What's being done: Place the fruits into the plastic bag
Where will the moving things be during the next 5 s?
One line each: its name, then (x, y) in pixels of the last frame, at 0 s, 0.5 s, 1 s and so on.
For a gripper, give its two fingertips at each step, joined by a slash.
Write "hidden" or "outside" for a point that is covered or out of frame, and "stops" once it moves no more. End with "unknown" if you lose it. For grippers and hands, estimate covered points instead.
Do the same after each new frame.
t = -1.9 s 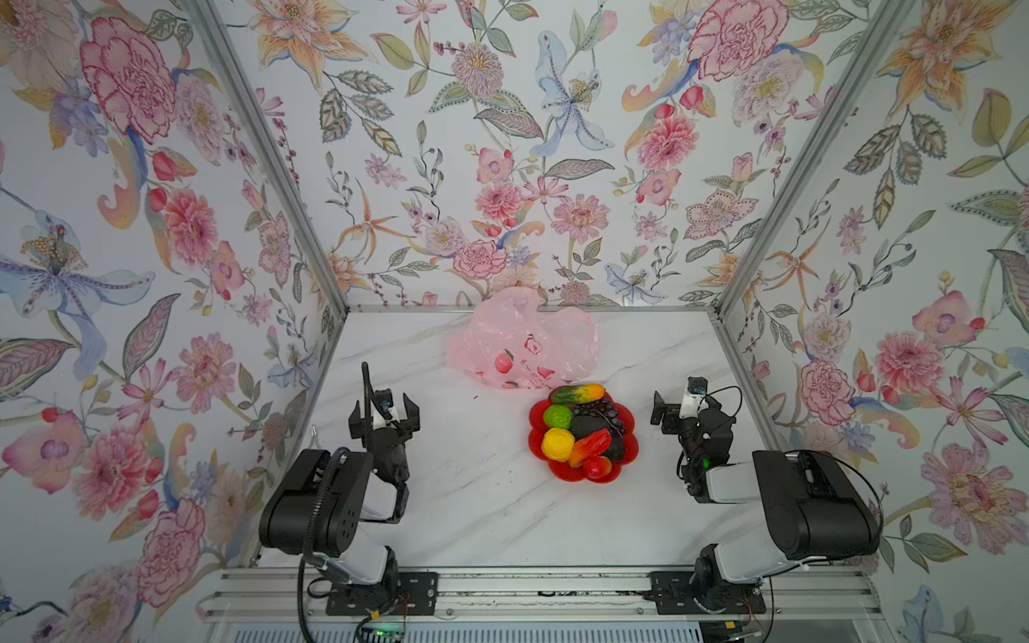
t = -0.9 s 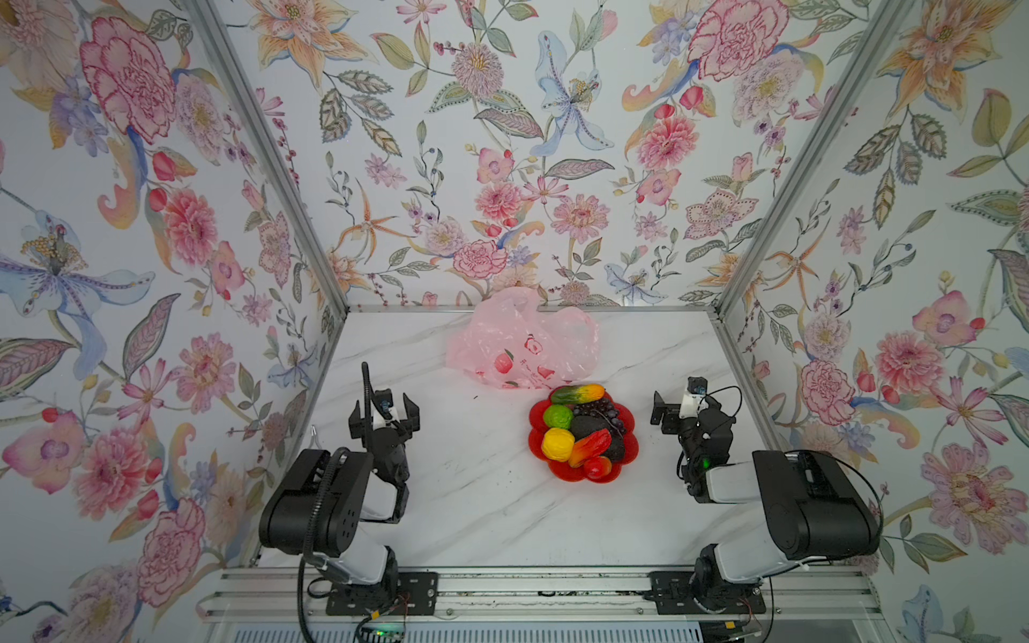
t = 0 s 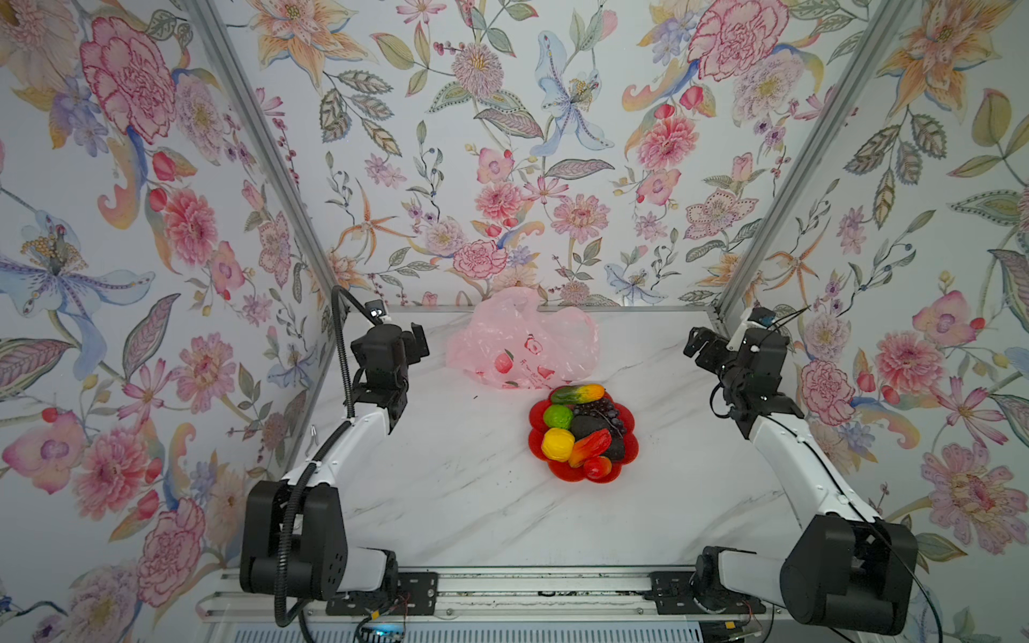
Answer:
pink plastic bag: (523, 342) (523, 342) (523, 342) (521, 344) (506, 339) (499, 342) (493, 346) (489, 349) (484, 353) (483, 353) (478, 263)
robot's left gripper: (370, 336)/(412, 326) (434, 309)/(469, 298) (504, 289)/(535, 281) (505, 311)/(536, 302) (494, 291)/(529, 281) (474, 304)/(510, 299) (441, 303)/(484, 294) (443, 322)/(479, 315) (446, 305)/(474, 300) (457, 306)/(457, 306) (422, 210)/(423, 210)
robot's right gripper: (692, 333)/(730, 351) (585, 304)/(613, 315) (579, 321)/(602, 326) (571, 323)/(573, 323) (554, 308)/(555, 308) (538, 307)/(539, 307) (534, 317)/(535, 317) (519, 326)/(520, 326) (505, 335)/(506, 335) (510, 331)/(512, 331) (560, 232)/(562, 233)

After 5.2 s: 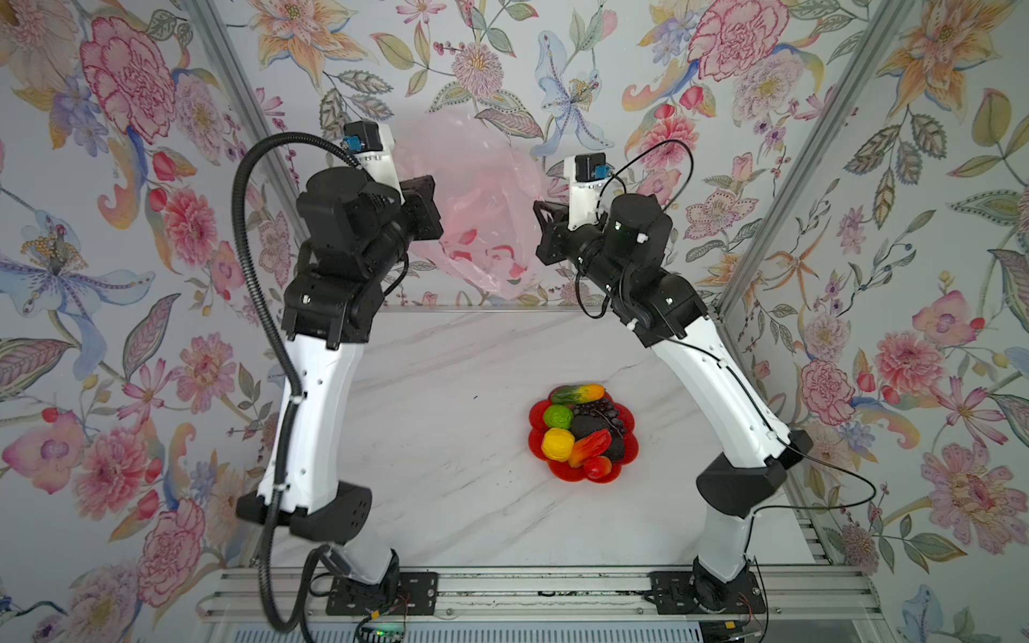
pink plastic bag: (473, 201) (466, 265) (476, 322) (467, 230) (472, 293) (479, 335) (492, 338) (503, 338) (509, 338) stops
robot's left gripper: (429, 179)/(429, 179) (419, 347)/(420, 347) (416, 332)/(417, 331) (418, 169)/(418, 168) (425, 392)/(425, 392) (420, 353)/(421, 353) (447, 364)/(447, 363) (464, 365)/(464, 364) (474, 366)/(475, 366) stops
robot's right gripper: (537, 205)/(538, 205) (557, 351)/(559, 351) (542, 300)/(543, 300) (508, 190)/(509, 190) (546, 362)/(547, 362) (549, 303)/(550, 303) (567, 313)/(600, 320) (607, 347)/(643, 362) (593, 430)/(621, 448) (590, 430)/(611, 446) (589, 436)/(605, 447)

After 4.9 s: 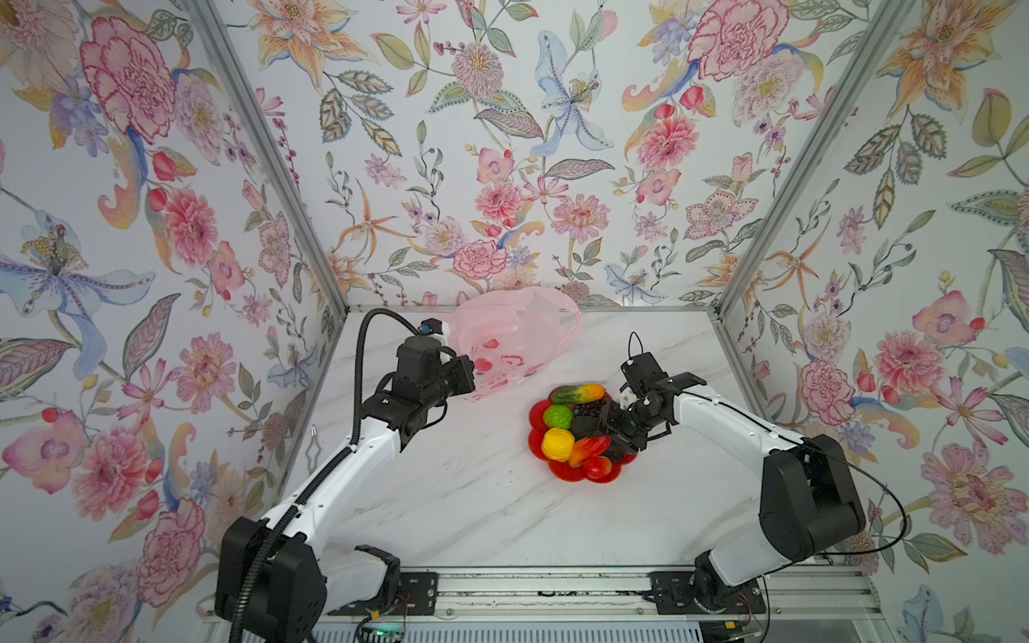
long red-orange fruit: (590, 448) (592, 440) (601, 392) (543, 334) (503, 344) (494, 352) stops
robot's right gripper: (588, 436)/(606, 448) (596, 432)/(605, 438) (609, 387)/(618, 394) (554, 329)/(561, 337) (512, 337)/(519, 343) (496, 347)/(503, 354) (488, 344)/(498, 356) (486, 339)/(499, 355) (490, 345)/(503, 360) (508, 324)/(528, 336) (553, 405)/(590, 418)

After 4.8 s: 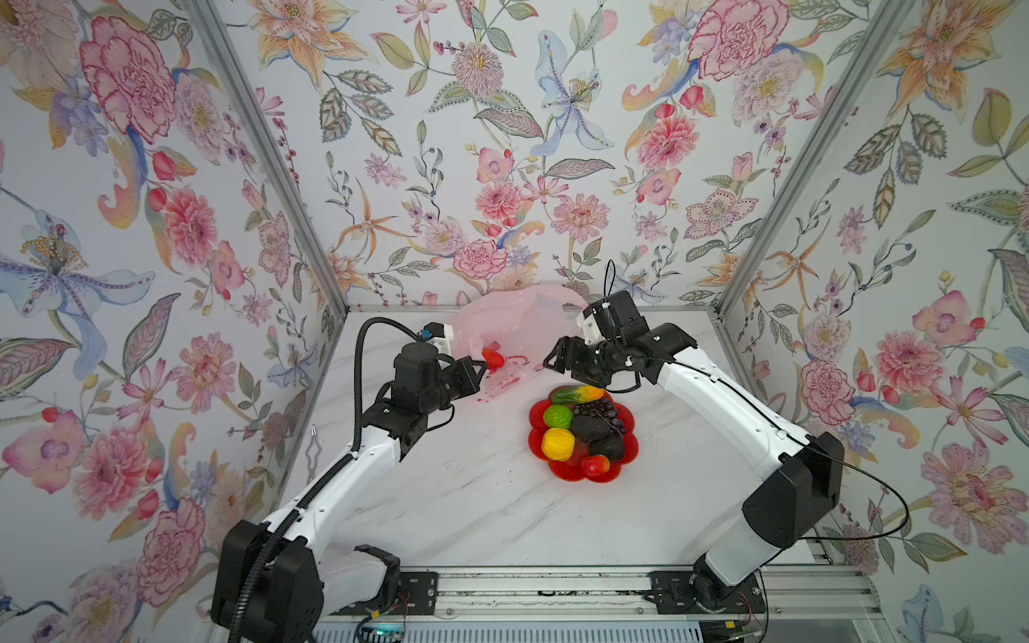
pink plastic bag: (516, 339) (515, 340) (514, 341) (514, 343) (513, 344) (513, 344) (512, 344) (510, 344) (505, 344) (501, 346) (498, 352)
yellow lemon: (558, 444) (558, 444) (558, 444) (557, 444) (558, 441) (559, 426) (539, 376) (507, 351) (486, 363) (478, 376) (472, 382)
robot's left gripper: (486, 365)/(487, 365) (484, 372)/(484, 372) (483, 373)/(483, 373) (481, 375)/(481, 375) (479, 377)/(480, 377) (481, 380)/(481, 380) (482, 381)/(483, 380) (483, 376)/(484, 376) (482, 377)/(482, 377) (482, 377)/(482, 377) (474, 389)/(475, 388)
robot's right gripper: (543, 362)/(570, 373) (551, 433)/(590, 444) (544, 444)/(583, 452) (542, 445)/(576, 452) (544, 441)/(567, 446) (558, 426)/(579, 435) (553, 357)/(567, 373) (494, 337)/(508, 351) (467, 356)/(484, 373) (469, 346)/(489, 366) (506, 328)/(535, 342)

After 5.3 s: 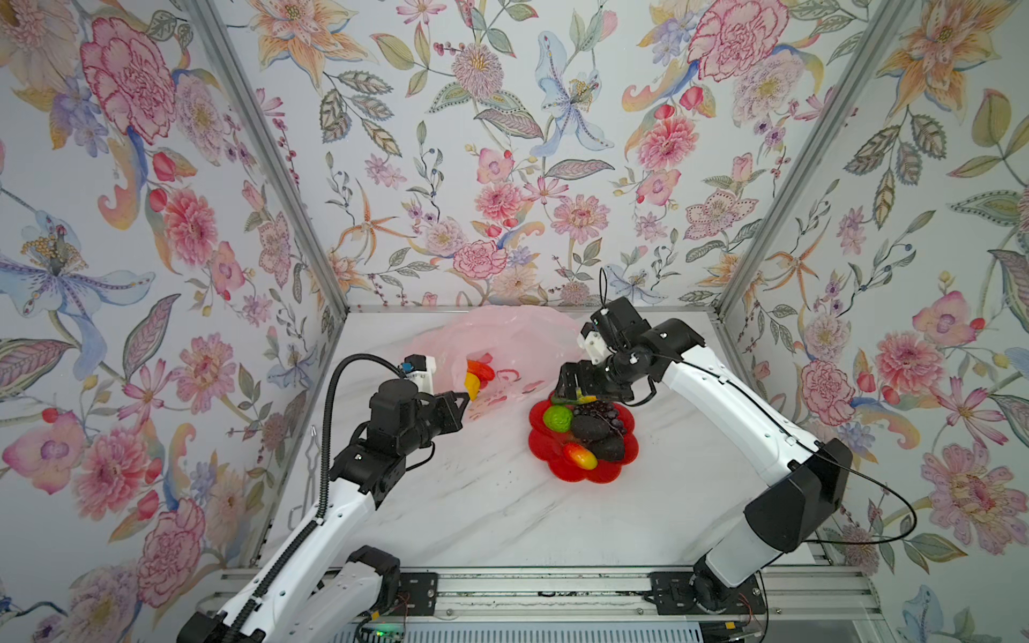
robot's right gripper: (554, 393)/(594, 395) (567, 464)/(607, 452) (562, 472)/(597, 459) (557, 469)/(590, 457) (560, 469)/(593, 456) (558, 469)/(590, 457) (558, 466)/(582, 457) (561, 463)/(576, 458) stops

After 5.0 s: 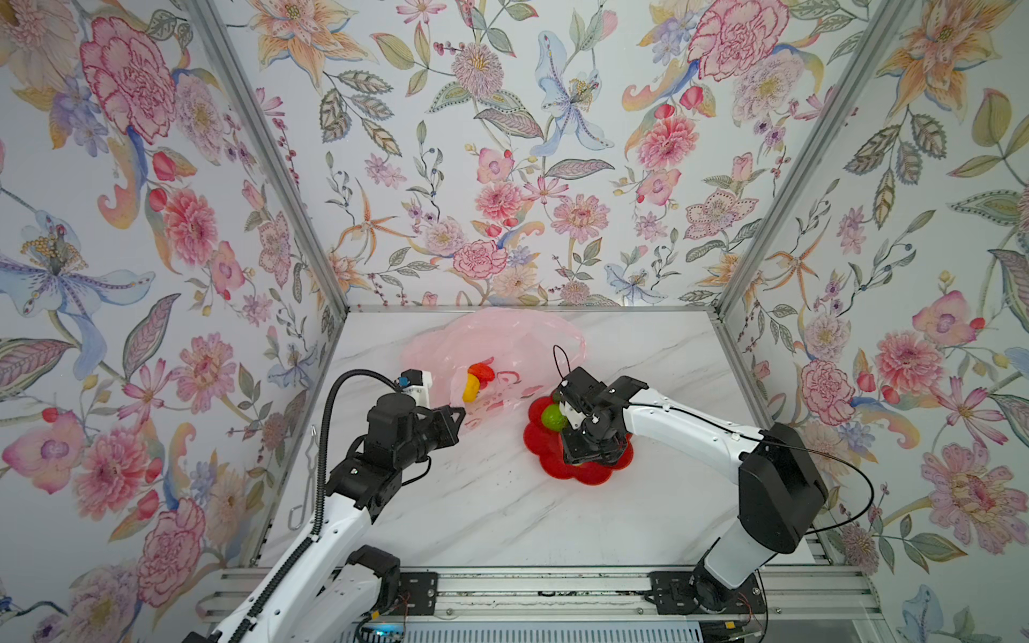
red-yellow mango: (574, 448) (570, 412) (561, 372) (545, 354) (516, 368) (487, 382) (481, 384) (478, 387) hidden hidden hidden
robot's right gripper: (566, 461)/(582, 457) (563, 430)/(579, 430) (554, 383)/(567, 389) (534, 348)/(541, 359) (486, 368)/(494, 380) (477, 387)/(488, 397) (464, 388)/(475, 397) (451, 388)/(462, 396) (440, 390)/(450, 399) (429, 378)/(445, 394) (428, 378)/(445, 395)

